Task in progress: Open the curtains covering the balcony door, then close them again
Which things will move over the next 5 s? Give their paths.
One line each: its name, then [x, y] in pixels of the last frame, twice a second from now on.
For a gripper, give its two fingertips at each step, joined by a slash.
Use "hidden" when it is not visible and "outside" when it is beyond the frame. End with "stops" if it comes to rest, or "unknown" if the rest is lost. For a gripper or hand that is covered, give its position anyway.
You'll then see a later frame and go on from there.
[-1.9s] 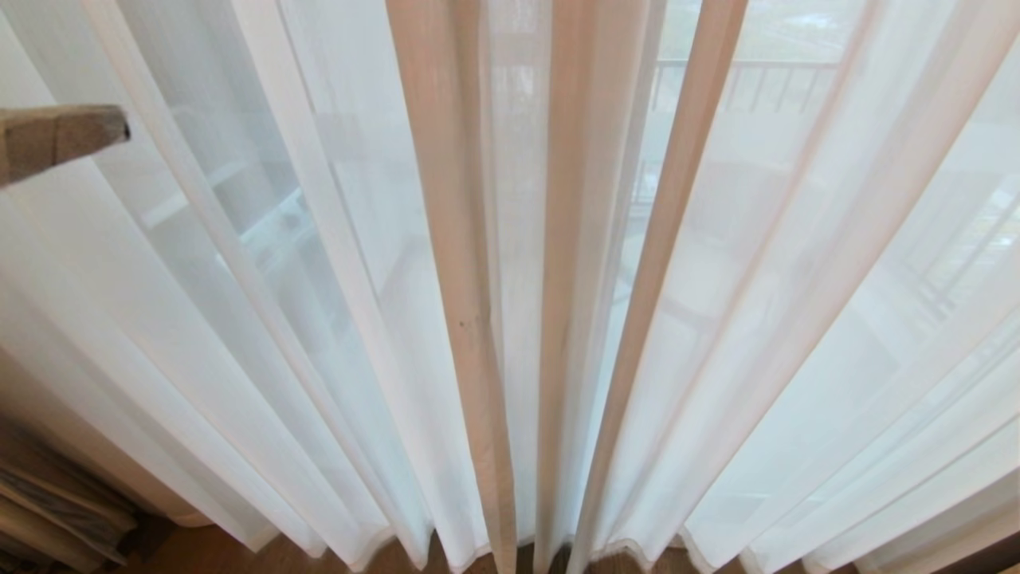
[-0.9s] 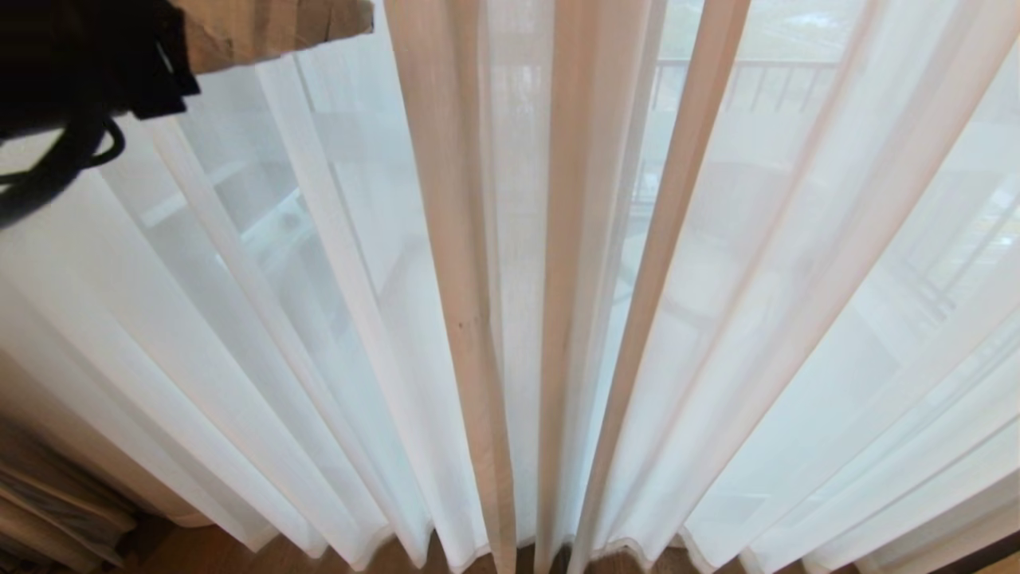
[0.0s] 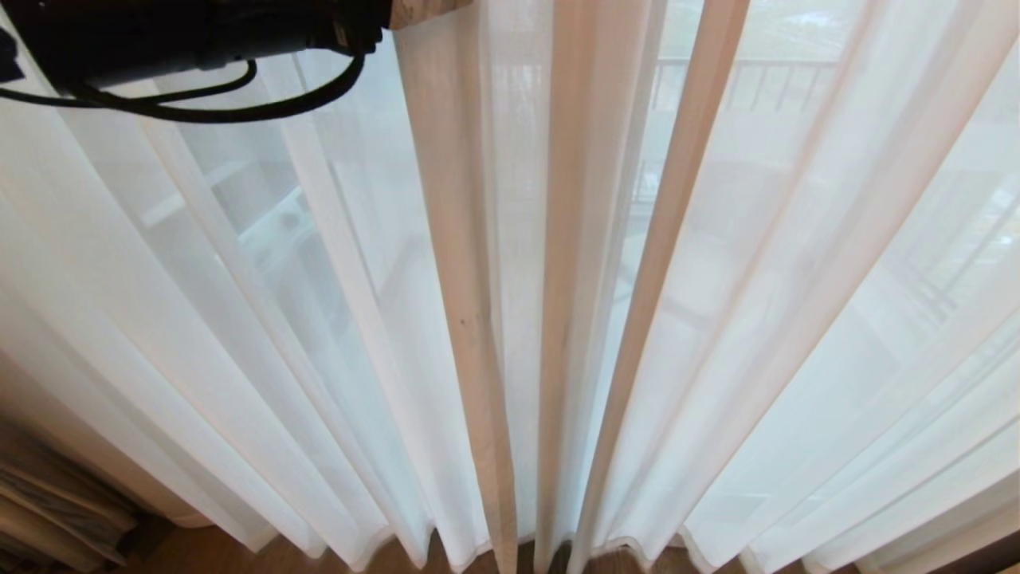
white sheer curtain: [280, 258] [279, 260] [277, 262] [272, 262] [262, 264] [247, 266] [222, 271] [201, 275] [188, 271] [186, 272] [195, 277]
white sheer curtain: [755, 274] [755, 274] [755, 274] [755, 274] [755, 274] [757, 274] [761, 274] [765, 274] [766, 274] [764, 274] [790, 279]

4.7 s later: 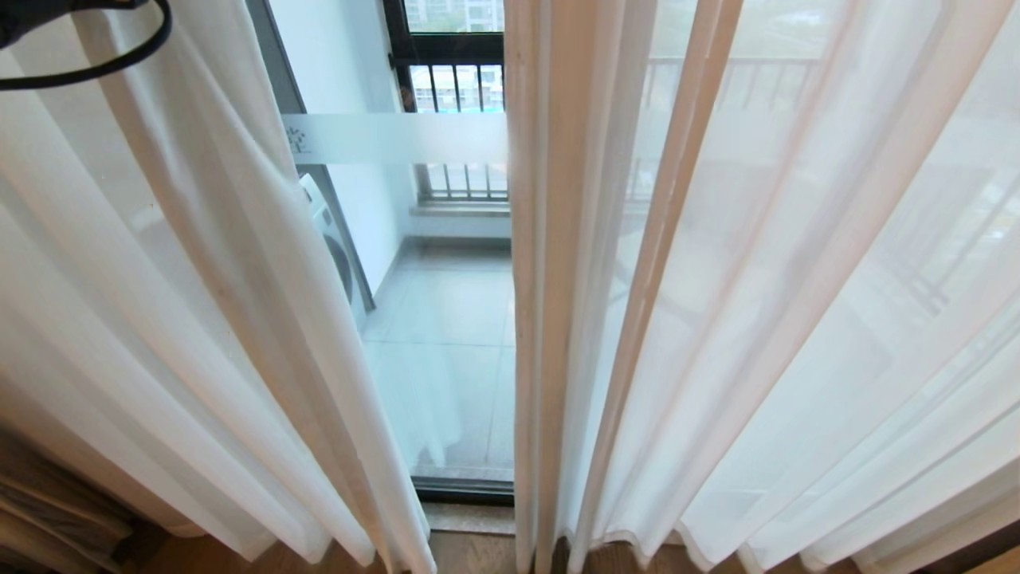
white sheer curtain: [185, 273] [200, 279] [214, 277] [231, 269] [246, 259] [271, 248] [297, 238] [295, 233] [270, 236] [243, 242] [207, 254]
white sheer curtain: [763, 274] [803, 282] [843, 298] [874, 323] [899, 362] [909, 397] [919, 432] [924, 451] stops

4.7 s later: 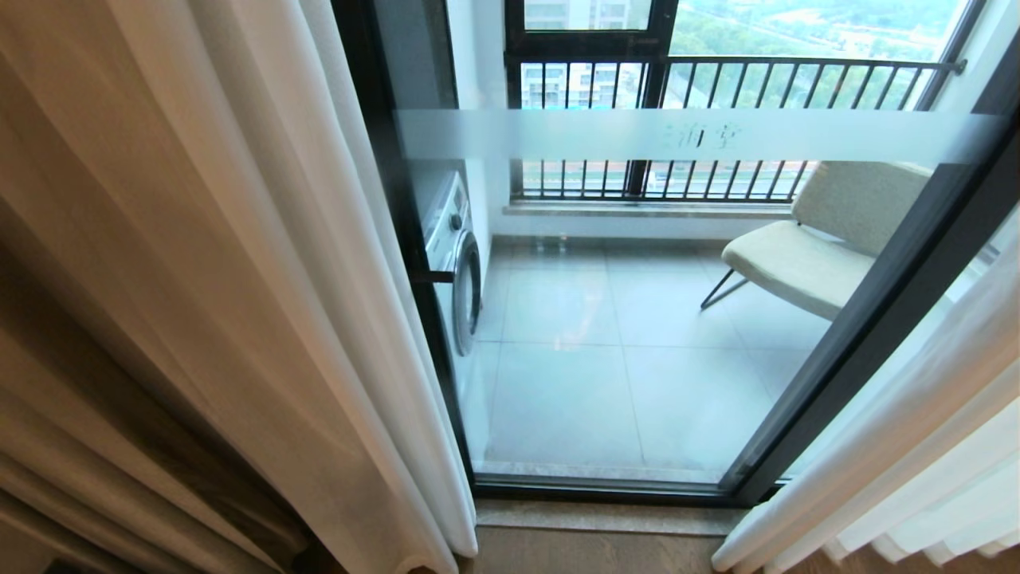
white sheer curtain: [228, 244] [189, 262] [151, 304] [114, 344] [119, 328] [131, 315] [138, 308] [137, 302] stops

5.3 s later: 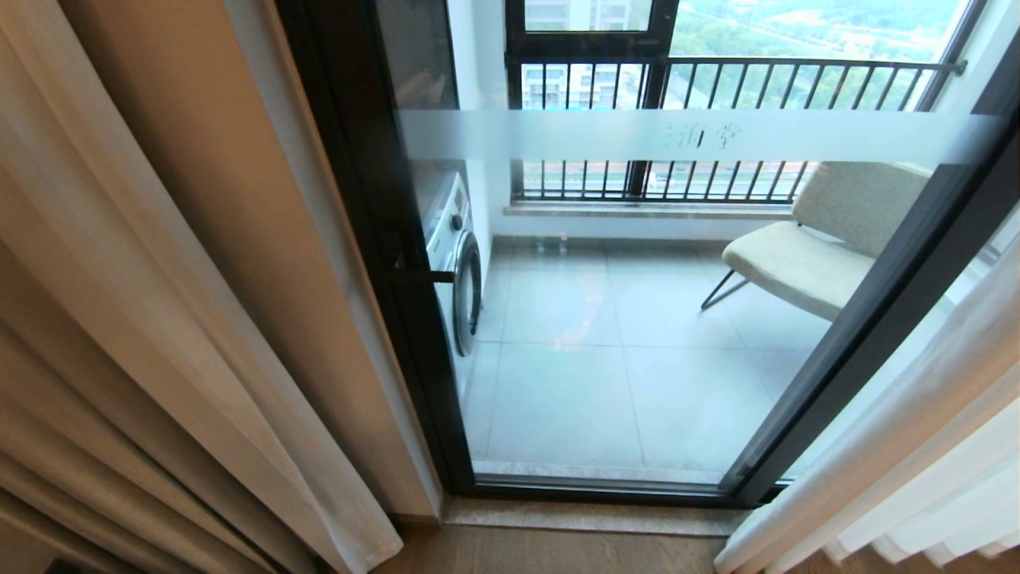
white sheer curtain: [137, 297] [137, 297] [137, 297] [137, 297] [137, 297] [137, 297] [137, 297] [137, 297] [134, 301] [121, 325] [110, 362]
white sheer curtain: [924, 451] [924, 451] [924, 451] [924, 451] [924, 451] [924, 451] [924, 451] [924, 451] [921, 440] [911, 403] [899, 364]
robot's left gripper: outside outside [55, 237]/[58, 237] [91, 511]/[94, 511] outside outside stops

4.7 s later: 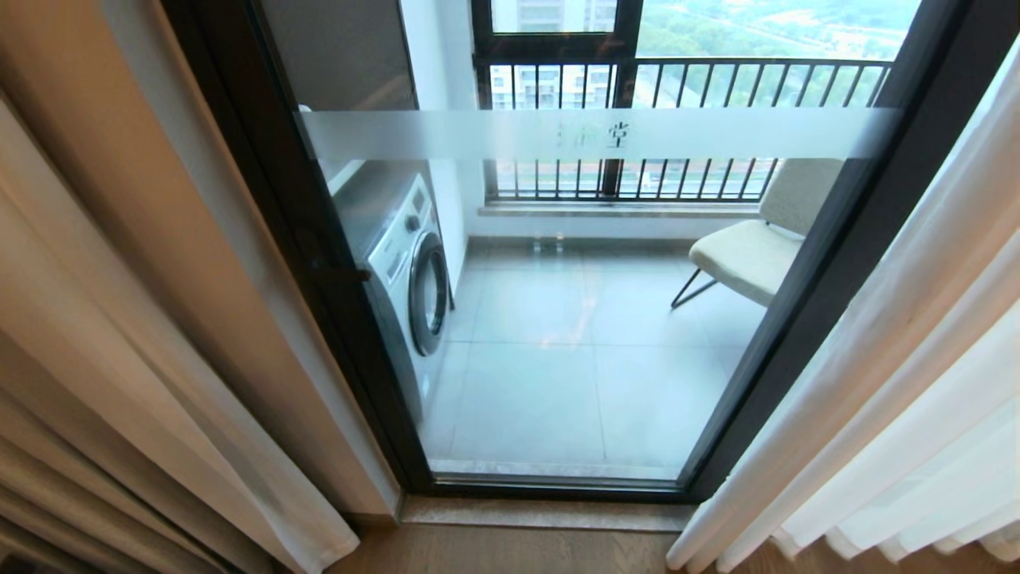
white sheer curtain: [115, 338] [107, 381] [102, 399] [98, 414] [96, 426] stops
white sheer curtain: [905, 384] [893, 348] [884, 335] [883, 335] [890, 346] stops

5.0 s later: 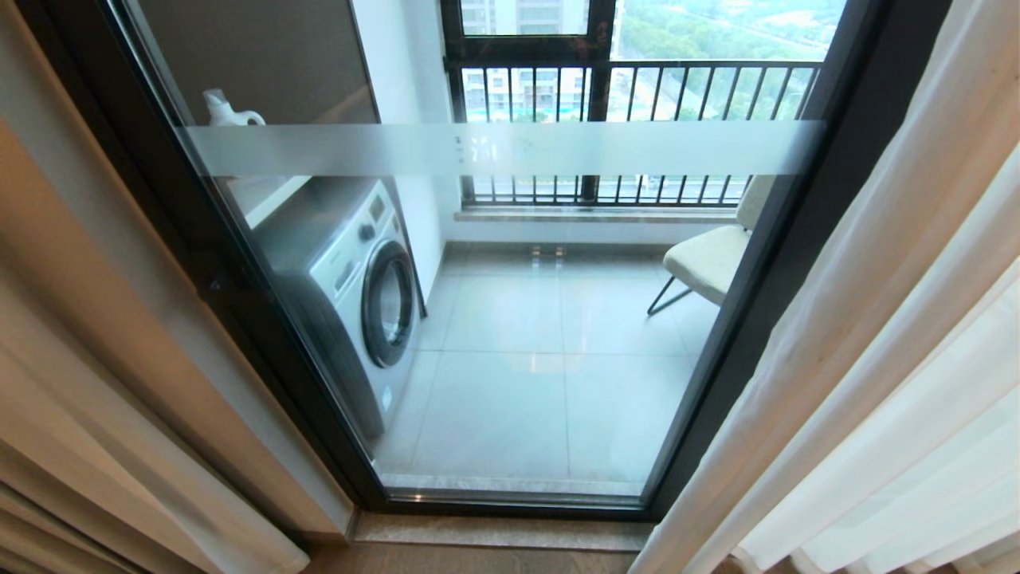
white sheer curtain: [892, 351] [892, 351] [892, 351] [892, 351] [893, 351] [895, 352] [898, 354] [904, 360] [909, 365] [915, 374] [919, 384]
robot's right gripper: outside outside [965, 60]/outside [936, 26]/outside [933, 23]/[1003, 22] [959, 29]/[962, 29] [1005, 18]/[1009, 19] outside outside outside outside

